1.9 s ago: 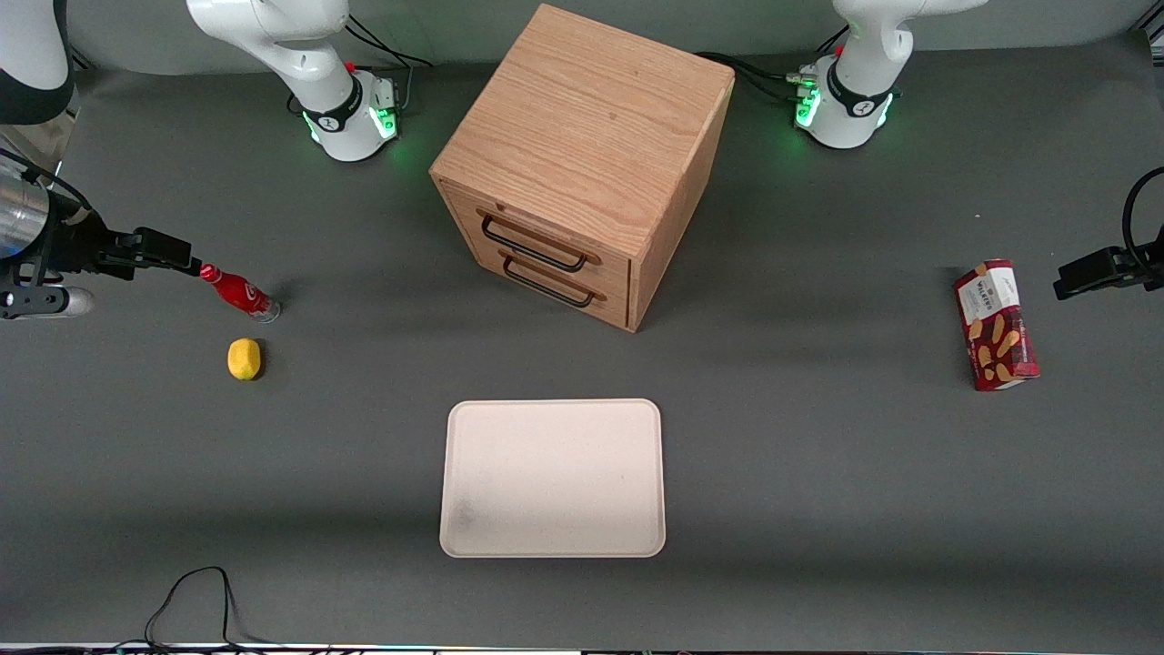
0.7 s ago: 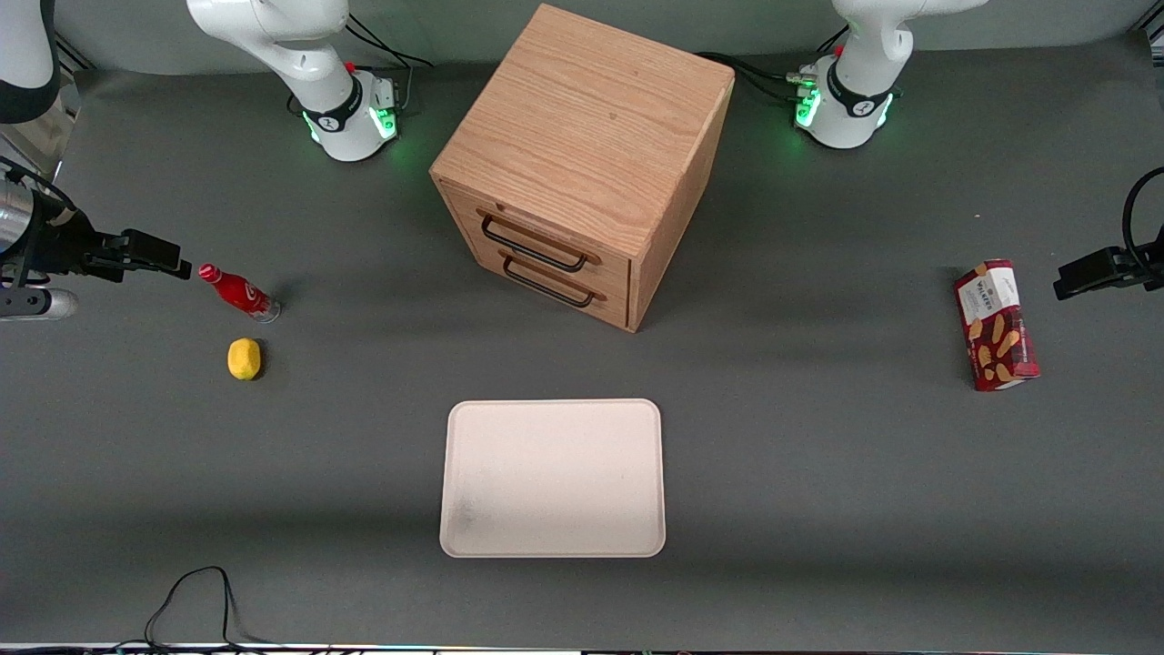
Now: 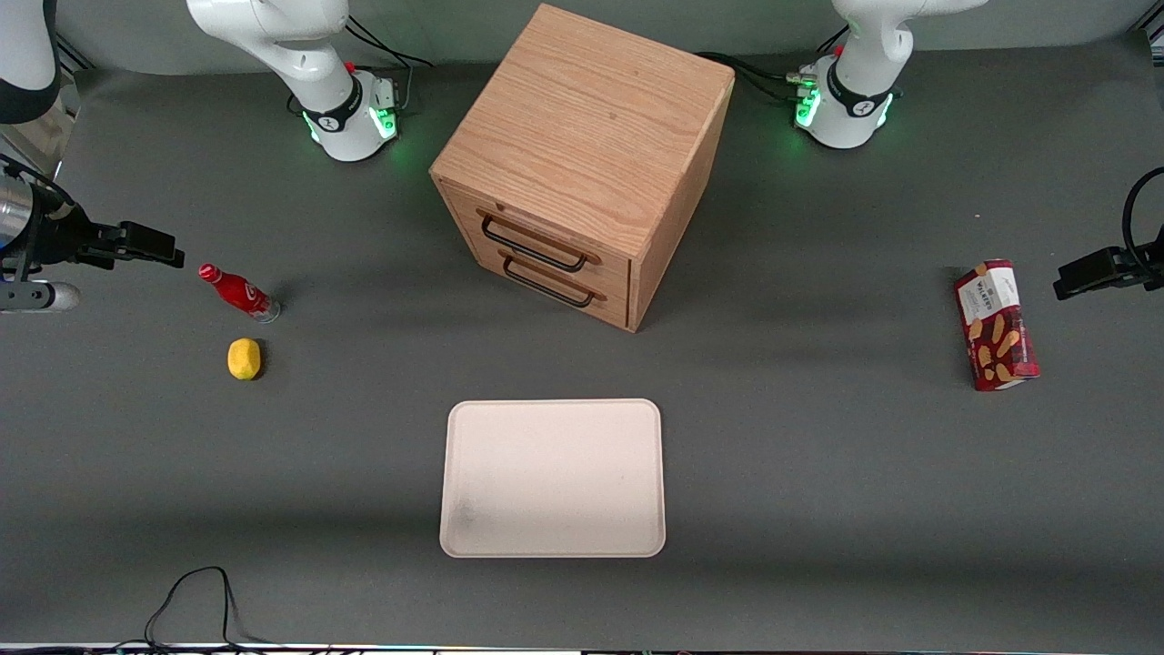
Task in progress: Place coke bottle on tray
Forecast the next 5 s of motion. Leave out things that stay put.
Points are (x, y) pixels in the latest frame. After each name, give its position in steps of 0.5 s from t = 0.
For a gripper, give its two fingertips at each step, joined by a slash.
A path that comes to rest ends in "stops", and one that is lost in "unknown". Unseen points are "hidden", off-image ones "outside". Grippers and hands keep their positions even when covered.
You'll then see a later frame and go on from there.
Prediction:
red coke bottle: (242, 295) (242, 295) (242, 295) (242, 295) (242, 295) (242, 295) (242, 295) (235, 293) (211, 287) (186, 280) (149, 276)
gripper: (116, 262)/(180, 261) (65, 199)/(132, 194) (104, 213)/(162, 209) (142, 239)/(194, 235) (172, 264)/(221, 258) (183, 280)/(230, 273) (190, 278)/(232, 272) (206, 279)/(222, 276) (204, 278)/(220, 276) (153, 264)/(171, 261) (89, 249)/(111, 246)

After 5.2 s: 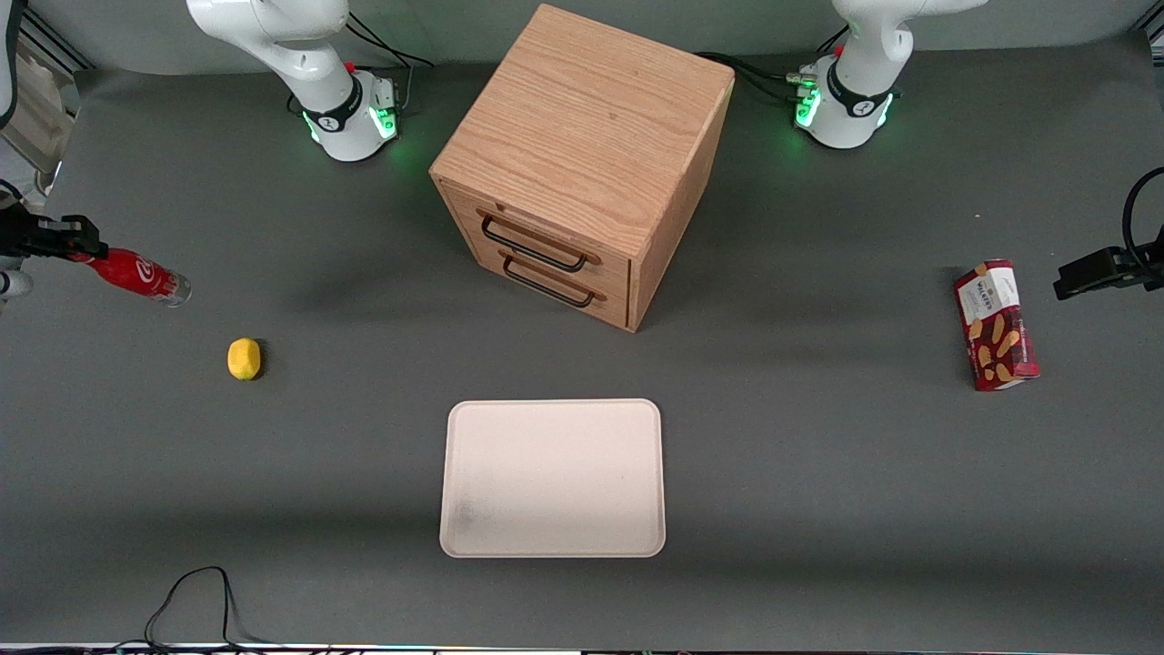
red coke bottle: (136, 275) (225, 329) (293, 390) (359, 453) (422, 508) (450, 511) (460, 509) stops
gripper: (84, 256)/(107, 254) (173, 316)/(196, 315) (274, 384)/(295, 383) (356, 451)/(375, 453) (389, 488)/(406, 493) (425, 488)/(441, 495) (433, 485)/(449, 492) (432, 485)/(452, 495) (415, 477)/(462, 502) (412, 479)/(459, 504) (381, 446)/(434, 468)

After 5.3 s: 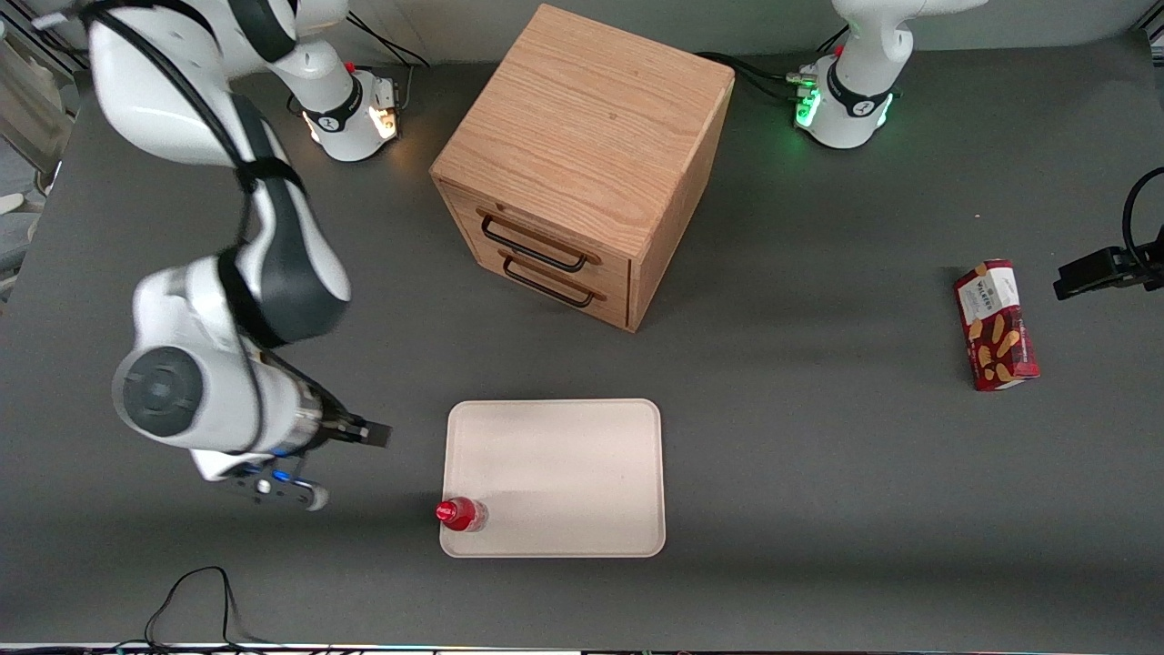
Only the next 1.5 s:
gripper: (321, 419)/(379, 433) (226, 341)/(287, 341) (138, 257)/(200, 250) (129, 254)/(195, 245)

